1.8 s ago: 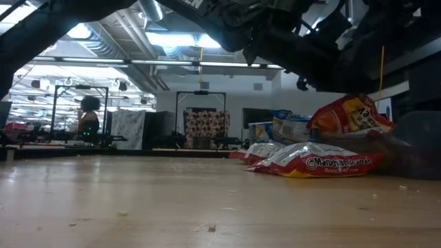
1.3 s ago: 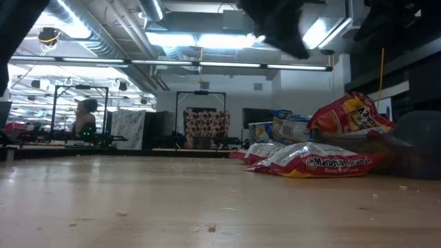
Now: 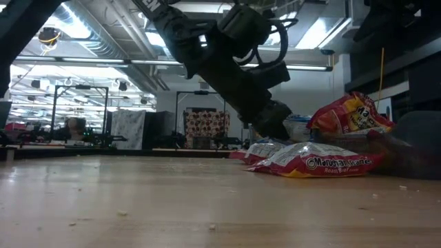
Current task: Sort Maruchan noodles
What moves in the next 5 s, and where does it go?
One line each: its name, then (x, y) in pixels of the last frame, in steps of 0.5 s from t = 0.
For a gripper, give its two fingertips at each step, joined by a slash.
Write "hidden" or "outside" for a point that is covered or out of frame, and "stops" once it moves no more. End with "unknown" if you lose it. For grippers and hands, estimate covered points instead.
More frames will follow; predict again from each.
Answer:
red Maruchan ramen packet: (265, 153) (265, 153) (264, 153) (261, 154) (273, 131) (296, 92) (320, 53) (355, 53) (398, 80) (398, 100) (398, 113)
robot's left gripper: (282, 133)/(288, 138) (277, 139)/(283, 143) (273, 144)/(280, 148) (269, 148)/(279, 154) (258, 159)/(268, 166) (263, 151)/(263, 151) (292, 48)/(292, 48) (358, 5)/(358, 5) (396, 54)/(396, 54) (390, 83)/(390, 83) (391, 96)/(400, 95)
robot's right gripper: (357, 39)/(363, 53) (357, 39)/(363, 53) (357, 40)/(363, 53) (357, 40)/(363, 53) (357, 40)/(363, 53) (357, 39)/(363, 53) (356, 39)/(362, 53) (349, 33)/(357, 48) stops

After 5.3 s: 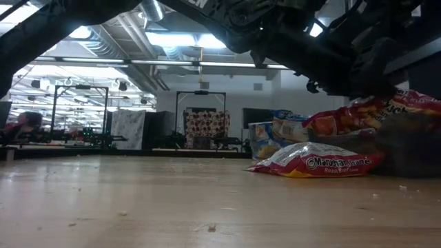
red Maruchan ramen packet: (316, 161) (316, 161) (316, 161) (316, 161) (322, 162) (317, 161) (316, 132) (317, 97) (330, 72) (359, 76) (366, 96)
robot's left gripper: (382, 94)/(395, 93) (381, 76)/(395, 74) (329, 55)/(336, 55) (318, 103)/(328, 106) (308, 157)/(318, 166) (303, 167)/(314, 176) (300, 172)/(301, 172) (308, 83)/(308, 83) (317, 32)/(317, 32) (351, 60)/(351, 60) (377, 79)/(378, 79)
robot's right gripper: (353, 33)/(359, 49) (356, 36)/(362, 52) (361, 41)/(366, 55) (360, 40)/(365, 54) (360, 40)/(365, 54) (360, 40)/(365, 54) (359, 41)/(366, 54) (359, 41)/(365, 54) (359, 43)/(366, 55) (358, 45)/(367, 55) (360, 46)/(369, 56)

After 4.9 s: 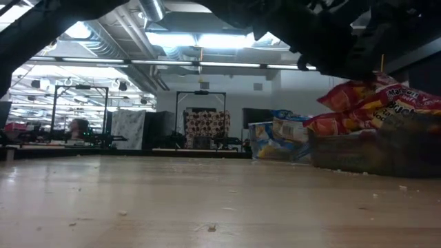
robot's left gripper: (371, 76)/(372, 77) (384, 80)/(389, 79) (356, 15)/(362, 10) outside outside (144, 45)/(142, 39) (142, 81)/(142, 75) (141, 83)/(141, 79) stops
robot's right gripper: (360, 46)/(369, 56) (360, 44)/(368, 56) (359, 24)/(365, 38) outside outside/(380, 10) outside/(368, 26) (373, 12)/(352, 46) (367, 43)/(345, 69) (364, 46)/(345, 75) stops

